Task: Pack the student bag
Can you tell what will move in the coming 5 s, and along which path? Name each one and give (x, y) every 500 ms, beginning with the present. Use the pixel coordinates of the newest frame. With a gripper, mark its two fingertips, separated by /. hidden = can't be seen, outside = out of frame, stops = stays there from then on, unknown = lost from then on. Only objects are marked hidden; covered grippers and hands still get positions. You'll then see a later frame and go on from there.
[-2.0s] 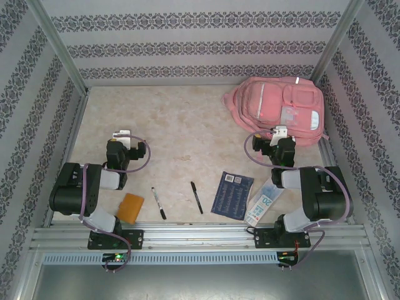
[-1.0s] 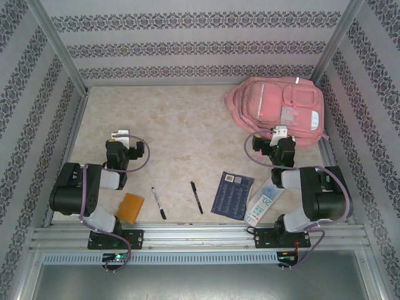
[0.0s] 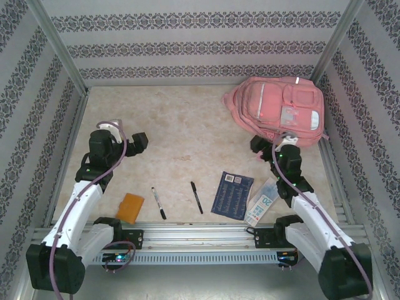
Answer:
pink backpack: (279, 111) (279, 111) (279, 111) (279, 111) (279, 111) (279, 111) (234, 122) (189, 133) stops
robot's left gripper: (123, 139)/(144, 135) (135, 160)/(156, 158) (143, 162)/(164, 163) (143, 162)/(163, 164) (143, 163)/(164, 167) (145, 165)/(165, 169) (146, 161)/(167, 162) (150, 160)/(171, 158) (169, 156)/(188, 165) (171, 149)/(186, 159) (179, 150)/(186, 155)
robot's right gripper: (256, 136)/(274, 144) (239, 164)/(260, 165) (230, 167)/(252, 167) (240, 117)/(258, 124) (234, 100)/(245, 104) (236, 102)/(236, 102) (196, 109)/(196, 109) (197, 123)/(207, 121) (217, 161)/(224, 162) stops

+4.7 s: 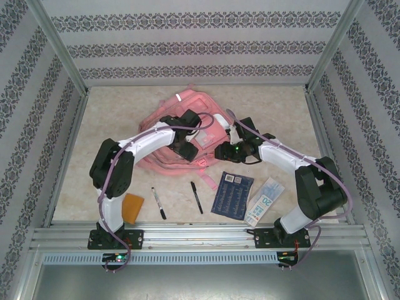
pink backpack: (186, 133) (187, 132) (188, 132) (189, 132) (190, 132) (190, 131) (193, 130) (195, 129) (198, 128) (197, 124) (196, 121)
robot's left gripper: (174, 147)/(189, 156) (184, 150)/(185, 150) (190, 142)/(190, 142) (193, 137)/(194, 137) (194, 137)/(194, 137) (193, 136)/(194, 136) (201, 133)/(201, 133) (206, 132)/(206, 132) (208, 131)/(209, 131) (209, 130)/(210, 129) (182, 148)/(193, 147)
robot's right gripper: (215, 156)/(223, 158) (214, 159)/(221, 160) (208, 163)/(216, 164) (214, 160)/(222, 159) (215, 159)/(215, 159) (205, 168)/(205, 168) (192, 169)/(192, 169) (199, 169)/(204, 169) (210, 157)/(216, 163) (203, 156)/(203, 156) (200, 150)/(200, 150)

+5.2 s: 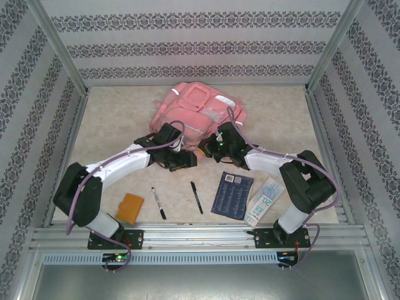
pink backpack: (196, 119) (196, 119) (196, 119) (199, 120) (204, 122) (206, 122) (206, 122) (204, 121) (201, 120) (203, 120) (207, 117)
robot's left gripper: (185, 167)/(195, 165) (189, 157)/(197, 155) (191, 157)/(193, 156) (187, 155)/(187, 155) (176, 154)/(176, 154) (189, 158)/(189, 158) (197, 157)/(197, 157) (188, 153)/(188, 153) (172, 153)/(172, 153) (197, 151)/(198, 151) (201, 152)/(201, 152)
robot's right gripper: (198, 147)/(198, 147) (196, 146)/(196, 146) (196, 146)/(196, 146) (204, 144)/(204, 144) (223, 140)/(223, 140) (227, 137)/(233, 145) (208, 155)/(215, 164) (216, 156)/(216, 156) (231, 140)/(238, 148) (210, 150)/(219, 161) (217, 154)/(221, 159)

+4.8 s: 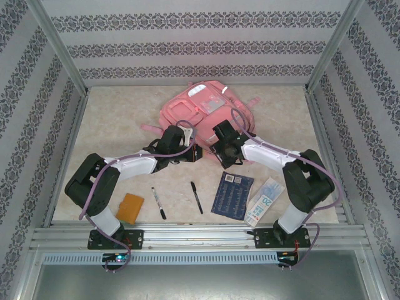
robot's left gripper: (203, 152)/(203, 152) (185, 147)/(186, 147) (187, 145)/(194, 145) (200, 147)/(208, 150) (203, 151)/(205, 152) (197, 147)/(197, 147) (177, 142)/(181, 144) (185, 135)/(193, 141) (214, 132)/(226, 145) (216, 137)/(216, 137) (207, 127)/(208, 127)
robot's right gripper: (215, 151)/(222, 162) (219, 153)/(220, 153) (219, 148)/(219, 148) (217, 149)/(217, 149) (216, 148)/(216, 149) (219, 147)/(220, 148) (219, 147)/(220, 149) (230, 144)/(237, 150) (256, 133)/(272, 147) (252, 137)/(267, 150) (231, 144)/(245, 150)

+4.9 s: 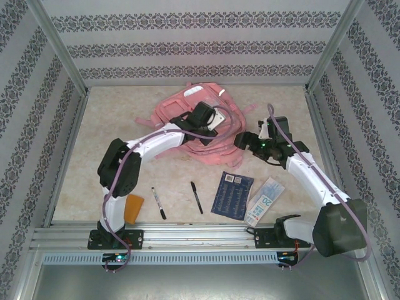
pink backpack: (201, 121) (195, 119) (190, 117) (185, 116) (183, 113) stops
dark blue book: (233, 196) (233, 196) (233, 196) (233, 196) (227, 194) (222, 192) (221, 190) (221, 188) (220, 186) stops
flat white and blue stationery pack: (264, 201) (264, 201) (264, 201) (264, 201) (262, 201) (259, 199) (258, 198) (257, 198) (256, 199) stops
robot's left gripper: (210, 131)/(210, 132) (196, 111)/(196, 111) (192, 109)/(192, 109) (179, 108)/(186, 115) (214, 171)/(224, 172) (202, 178)/(214, 178) (209, 180)/(220, 180) (207, 168)/(219, 168) (204, 175)/(216, 174) (208, 175)/(216, 173) (213, 171)/(219, 169)
robot's right gripper: (235, 142)/(250, 149) (225, 155)/(241, 160) (226, 171)/(243, 176) (237, 192)/(251, 197) (236, 192)/(243, 195) (228, 177)/(237, 179) (232, 185)/(237, 186) stops

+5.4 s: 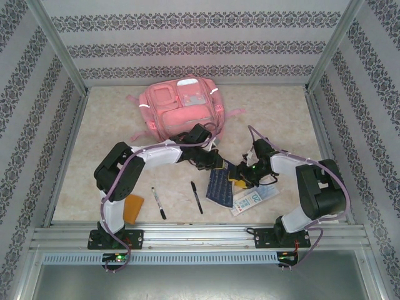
dark blue book: (223, 182) (215, 150) (216, 150) (216, 149) (217, 132) (219, 110) (217, 104) (207, 119) (189, 123) (193, 150) (197, 148)
robot's left gripper: (222, 168)/(223, 168) (217, 137)/(218, 138) (213, 150)/(213, 152) (218, 151)/(219, 158) (184, 133)/(200, 139) (205, 136)/(212, 129) (196, 129)/(200, 127) (203, 133)/(208, 129) (186, 124)/(186, 124) (190, 150)/(191, 150) (193, 149)/(194, 149)
robot's right gripper: (229, 180)/(235, 184) (229, 149)/(239, 160) (226, 143)/(229, 163) (222, 150)/(222, 151) (230, 119)/(231, 120) (221, 113)/(221, 113) (230, 116)/(230, 116) (217, 127)/(217, 127) (226, 128)/(232, 131) (210, 154)/(214, 151) (206, 154)/(210, 155)

